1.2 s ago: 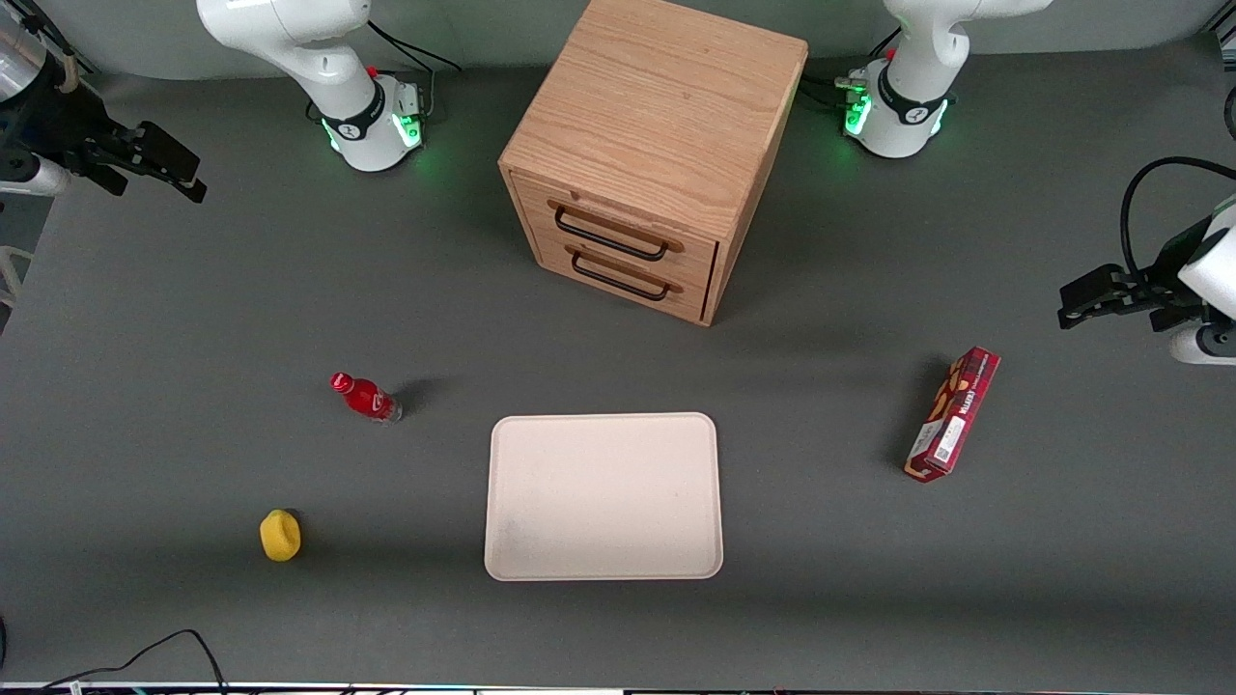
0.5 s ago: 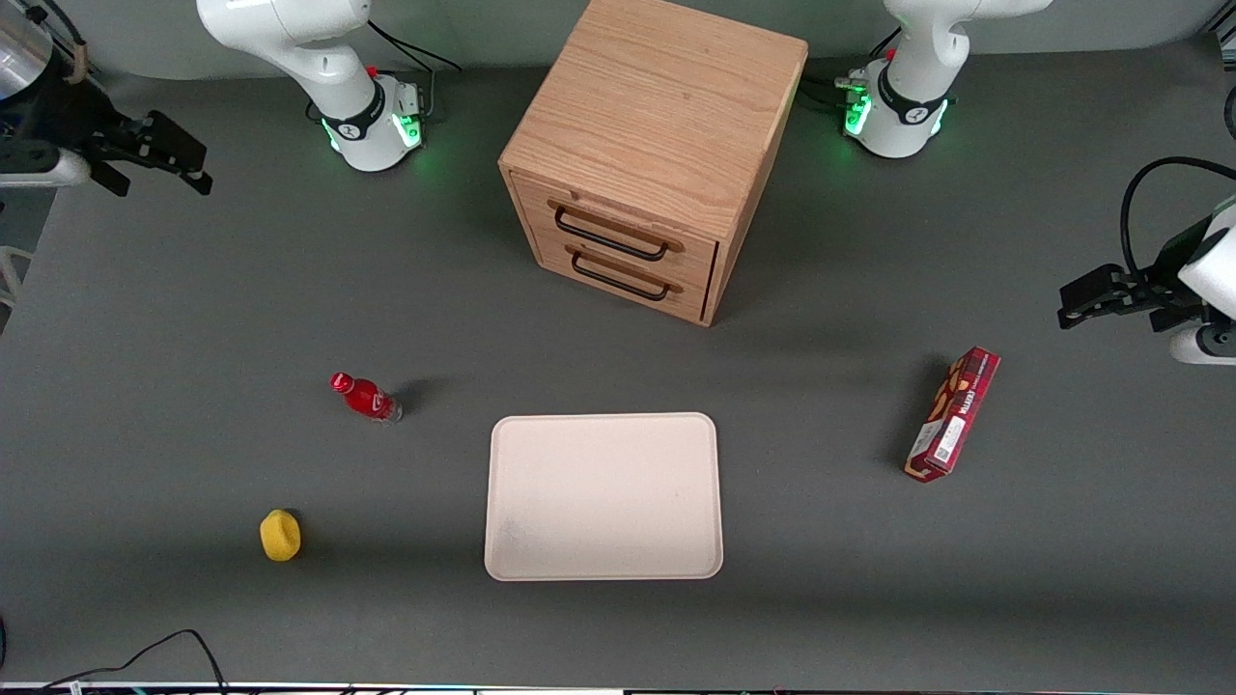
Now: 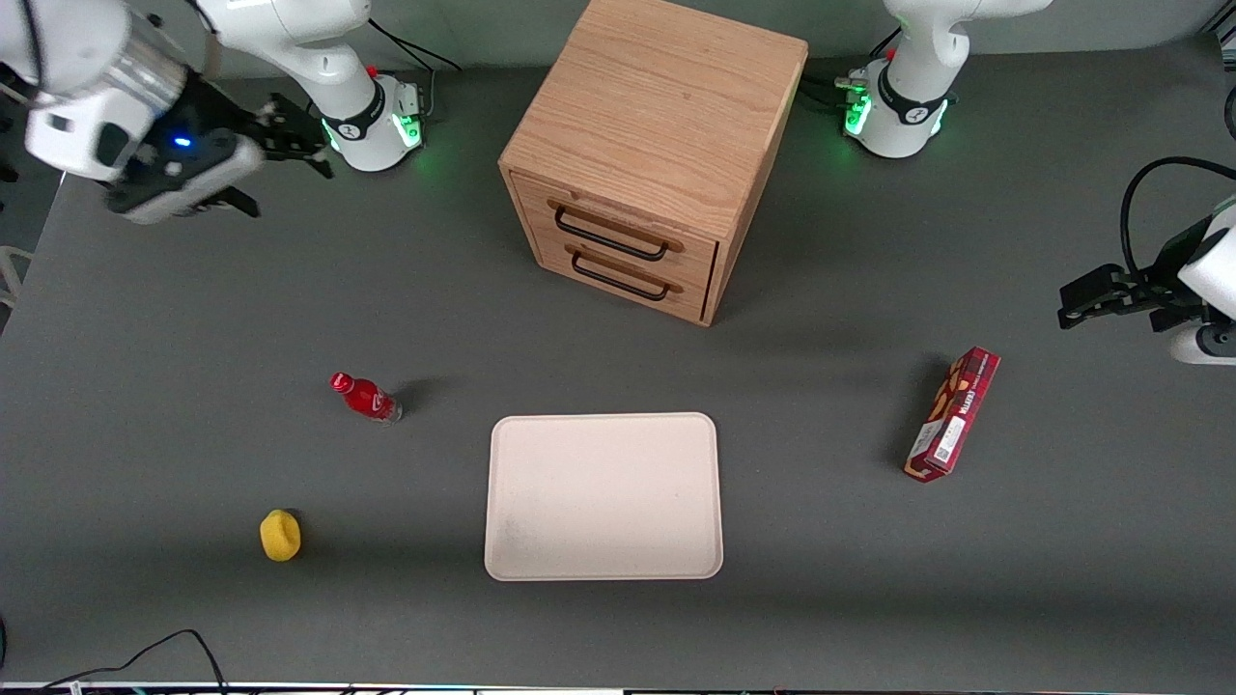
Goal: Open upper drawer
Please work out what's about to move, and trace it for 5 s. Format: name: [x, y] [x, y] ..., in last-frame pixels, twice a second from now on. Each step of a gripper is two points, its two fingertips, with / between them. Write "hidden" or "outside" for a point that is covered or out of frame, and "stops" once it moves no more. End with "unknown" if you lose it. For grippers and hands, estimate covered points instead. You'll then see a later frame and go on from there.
wooden upper drawer with black handle: [647, 156] [647, 156] [647, 156] [647, 156] [644, 163] [636, 182] [624, 206] [605, 244] [587, 283] [577, 301] [577, 301]
left gripper: [330, 176]/[322, 143] [470, 193]/[463, 167] [572, 214]/[559, 197] [609, 229]/[586, 220] [621, 236]/[602, 230] [614, 259]/[596, 252] [601, 287]/[583, 279] [577, 325]/[558, 315] [553, 362]/[532, 351] [507, 362]/[490, 344] [441, 325]/[431, 296]

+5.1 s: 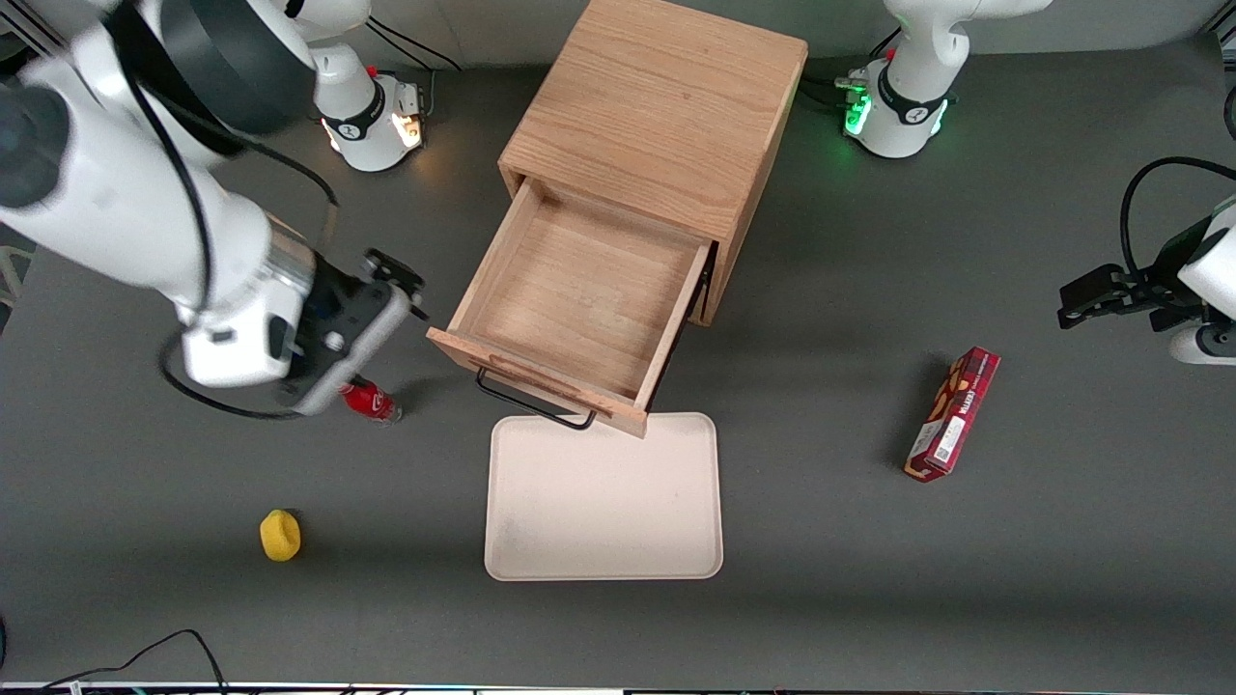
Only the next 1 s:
left gripper: [425, 317]/[417, 284] [233, 188]/[223, 150] [226, 191]/[218, 161]

